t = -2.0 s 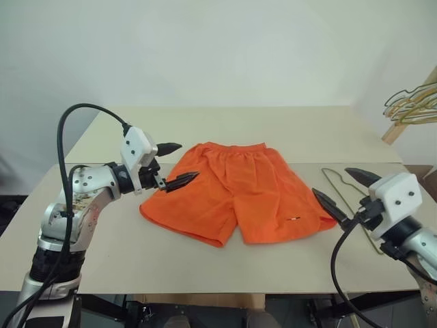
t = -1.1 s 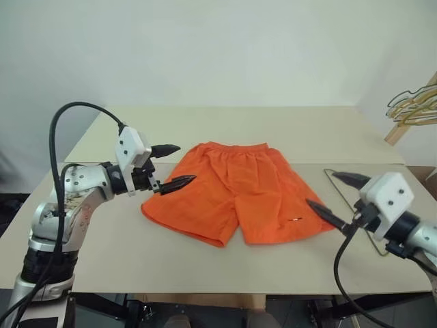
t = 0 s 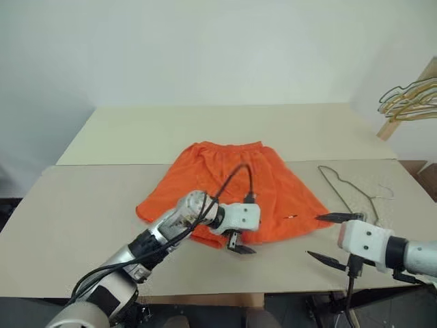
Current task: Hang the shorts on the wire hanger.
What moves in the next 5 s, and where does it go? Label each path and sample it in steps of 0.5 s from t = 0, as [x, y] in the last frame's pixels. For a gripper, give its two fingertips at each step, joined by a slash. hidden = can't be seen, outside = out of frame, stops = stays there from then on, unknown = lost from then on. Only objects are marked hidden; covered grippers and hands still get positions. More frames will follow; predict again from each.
orange shorts: [234, 193] [220, 193] [210, 193] [191, 199] [175, 204] [173, 204] [169, 205] [167, 206] [184, 205] [197, 207] [207, 208]
green wire hanger: [353, 195] [339, 189] [331, 185] [339, 188] [351, 193] [350, 193] [346, 191] [344, 190] [349, 192] [346, 189] [343, 186]
left gripper: [255, 224]/[257, 252] [258, 220]/[259, 238] [240, 220]/[240, 224] [166, 219]/[165, 223] [136, 209]/[133, 223] [143, 201]/[137, 232] [150, 203]/[147, 236] [150, 203]/[148, 236] [161, 211]/[156, 244] [176, 230]/[167, 264] [190, 254]/[182, 282]
right gripper: [315, 218]/[306, 251] [322, 221]/[310, 255] [322, 217]/[310, 250] [318, 215]/[307, 248] [301, 206]/[293, 238] [272, 188]/[268, 217] [239, 174]/[241, 194] [233, 184]/[236, 192] [251, 190]/[251, 193] [262, 202]/[263, 205] [271, 211]/[272, 215]

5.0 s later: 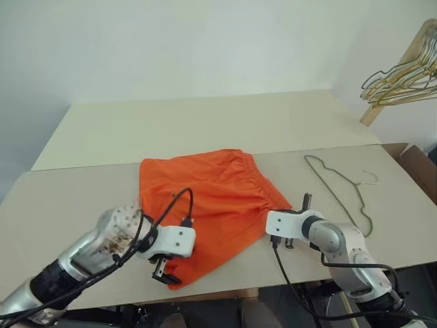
orange shorts: [207, 208] [207, 204] [210, 193] [213, 176] [206, 193] [221, 120] [228, 95] [220, 181] [217, 209] [224, 215] [228, 220]
green wire hanger: [343, 186] [345, 187] [345, 187] [347, 187] [345, 187] [346, 186] [338, 183] [333, 183] [349, 191] [350, 191] [354, 192]
left gripper: [190, 254]/[182, 282] [185, 251]/[182, 259] [173, 225]/[173, 229] [171, 189]/[171, 192] [154, 220]/[153, 223] [188, 79]/[188, 81] [189, 49]/[189, 52] [175, 213]/[174, 216] [169, 265]/[168, 269] [177, 248]/[176, 258] [169, 194]/[170, 217]
right gripper: [271, 211]/[272, 215] [271, 211]/[272, 215] [274, 215]/[274, 218] [274, 204]/[274, 207] [278, 213]/[278, 217] [283, 90]/[281, 92] [299, 100]/[297, 103] [279, 189]/[279, 193] [283, 223]/[284, 227] [307, 224]/[305, 231] [341, 210]/[331, 225]

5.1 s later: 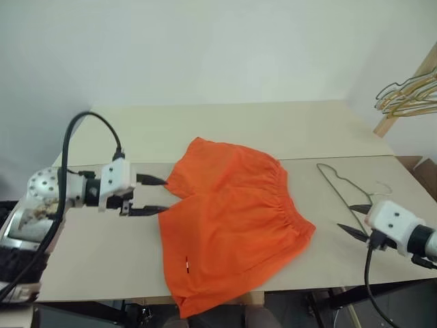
orange shorts: [229, 221] [230, 219] [224, 216] [224, 216] [222, 218] [213, 224] [217, 224] [217, 224] [218, 224] [220, 223] [221, 222]
green wire hanger: [355, 193] [359, 192] [354, 186] [351, 186] [339, 160] [275, 140] [250, 131] [247, 129] [246, 135] [243, 148] [240, 161]
left gripper: [168, 183]/[169, 208] [214, 163]/[218, 189] [216, 169]/[219, 195] [215, 167]/[218, 193] [218, 150]/[220, 176] [215, 133]/[221, 155] [205, 152]/[210, 170] [205, 165]/[207, 175] [205, 170]/[205, 173] [202, 174]/[202, 177] [199, 178]/[199, 181]
right gripper: [348, 207]/[337, 223] [380, 219]/[376, 225] [376, 223]/[374, 226] [382, 221]/[381, 224] [376, 197]/[376, 200] [331, 139]/[330, 142] [307, 122]/[305, 126] [304, 120]/[303, 123] [300, 129]/[298, 134] [290, 148]/[288, 155] [280, 166]/[278, 177]

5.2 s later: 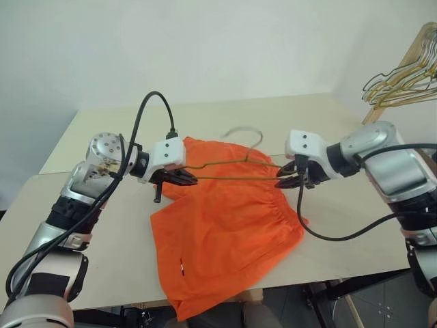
orange shorts: [222, 221] [222, 221] [223, 221] [225, 221] [227, 221] [229, 220] [227, 221] [225, 222] [217, 224] [212, 225] [208, 224]
green wire hanger: [239, 166] [244, 159] [285, 170] [328, 198] [336, 213] [330, 209] [320, 206] [314, 204] [300, 202] [294, 203] [287, 200]
left gripper: [198, 180]/[197, 183] [198, 176]/[196, 191] [176, 153]/[179, 178] [175, 148]/[180, 179] [185, 156]/[189, 188] [184, 159]/[188, 191] [184, 161]/[186, 194] [183, 162]/[186, 194] [180, 165]/[184, 197] stops
right gripper: [277, 174]/[274, 186] [279, 182]/[277, 188] [305, 211]/[304, 213] [332, 242]/[332, 244] [337, 254]/[336, 256] [330, 250]/[329, 252] [319, 245]/[318, 248] [313, 242]/[312, 244] [302, 240]/[301, 242] [295, 240]/[295, 242] [288, 235]/[287, 237]

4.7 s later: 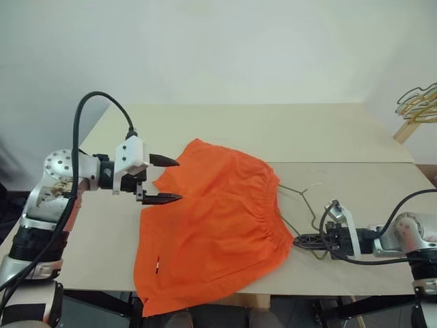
orange shorts: [210, 225] [207, 223] [207, 221] [198, 225] [189, 228] [183, 231] [183, 231] [185, 231] [183, 230] [181, 227] [181, 227]
green wire hanger: [291, 203] [284, 197] [283, 189] [269, 183] [254, 176] [245, 172] [244, 169] [243, 176] [239, 171] [246, 153] [245, 152]
left gripper: [180, 165]/[183, 197] [180, 165]/[182, 197] [180, 165]/[182, 197] [194, 159]/[189, 190] [208, 153]/[197, 182] [207, 161]/[193, 184] [199, 173]/[197, 176] [203, 172]/[202, 174] [199, 173]/[197, 176] [203, 166]/[202, 169] [202, 165]/[201, 168]
right gripper: [293, 241]/[292, 243] [285, 232]/[284, 234] [281, 223]/[281, 226] [278, 215]/[277, 218] [275, 207]/[274, 210] [273, 202]/[272, 205] [273, 199]/[272, 202] [289, 187]/[281, 205] [326, 182]/[305, 202] [277, 222]/[258, 237] [250, 215]/[237, 223]

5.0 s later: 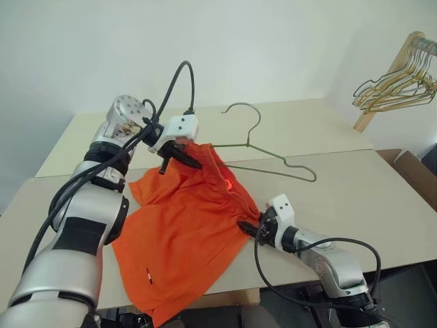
orange shorts: [181, 227] [184, 225] [203, 227] [207, 228] stops
green wire hanger: [245, 152] [241, 150] [220, 159] [212, 171] [210, 171] [206, 174] [208, 173] [207, 176] [209, 180] [208, 176] [205, 180]
left gripper: [202, 165]/[201, 168] [199, 164]/[197, 167] [182, 171]/[181, 174] [175, 179]/[174, 182] [172, 180]/[171, 182] [170, 182]/[169, 185] [171, 182]/[170, 185] [171, 184]/[169, 187] [173, 186]/[171, 189] [173, 184]/[171, 187] [169, 187]/[167, 189]
right gripper: [250, 215]/[237, 223] [253, 214]/[252, 217] [276, 201]/[274, 204] [280, 201]/[279, 204] stops

